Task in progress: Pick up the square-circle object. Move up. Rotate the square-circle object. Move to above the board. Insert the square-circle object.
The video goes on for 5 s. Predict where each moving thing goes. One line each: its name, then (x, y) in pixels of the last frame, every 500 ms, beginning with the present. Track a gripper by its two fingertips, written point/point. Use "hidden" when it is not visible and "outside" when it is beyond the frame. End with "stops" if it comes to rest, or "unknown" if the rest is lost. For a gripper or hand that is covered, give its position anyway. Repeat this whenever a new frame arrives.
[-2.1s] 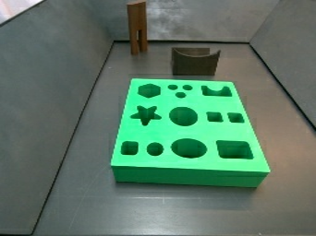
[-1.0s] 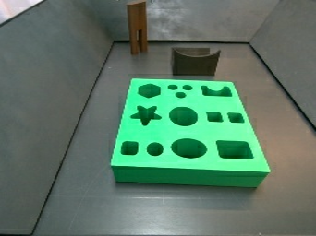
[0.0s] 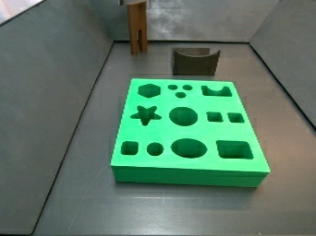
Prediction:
brown two-pronged square-circle peg: (138, 27) (137, 27) (137, 27) (137, 27) (135, 21) (137, 11) (138, 9) (138, 8) (138, 7) (137, 9) (136, 20)
gripper: (148, 9)/(124, 5) (148, 20)/(126, 16) (142, 19)/(132, 17) (142, 19)/(132, 17) (141, 11)/(131, 9) outside outside outside outside outside (146, 6)/(130, 5)

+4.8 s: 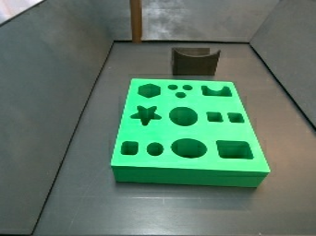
brown two-pronged square-circle peg: (136, 13) (137, 31) (137, 39) (138, 43) (138, 43) (138, 43) (138, 43) (138, 43) (138, 43) (138, 41) (141, 33)
gripper: outside (146, 21)/(131, 21) (156, 33)/(125, 33) (156, 12)/(123, 12) (155, 4)/(121, 2) (152, 6)/(124, 1) (148, 7)/(128, 0) (143, 8)/outside (138, 8)/outside (137, 21)/(139, 11) (138, 38)/(139, 31)

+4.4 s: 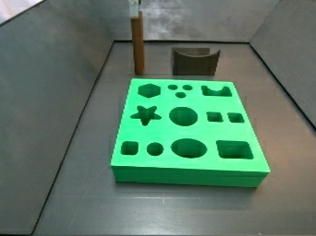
brown two-pronged square-circle peg: (138, 43) (141, 35) (144, 27) (147, 18) (149, 5) (150, 2) (151, 2) (152, 1) (154, 12) (157, 23) (159, 34)
gripper: (137, 17)/(138, 7) (138, 39)/(139, 27) (143, 24)/(144, 19) outside outside outside outside outside outside outside (178, 27)/(147, 25)

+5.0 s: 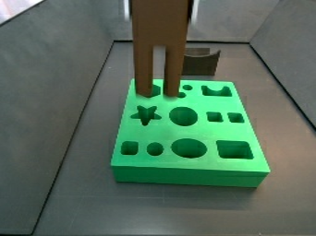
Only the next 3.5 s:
brown two-pronged square-circle peg: (159, 34) (153, 56) (147, 79) (141, 98) (138, 99) (135, 101) (133, 109) (135, 122)
gripper: (178, 27)/(147, 25) (162, 87)/(130, 86) (160, 94)/(129, 93) (160, 95)/(130, 94) (162, 96)/(131, 96) (154, 97)/(124, 97) (150, 109)/(122, 108) (151, 122)/(125, 121)

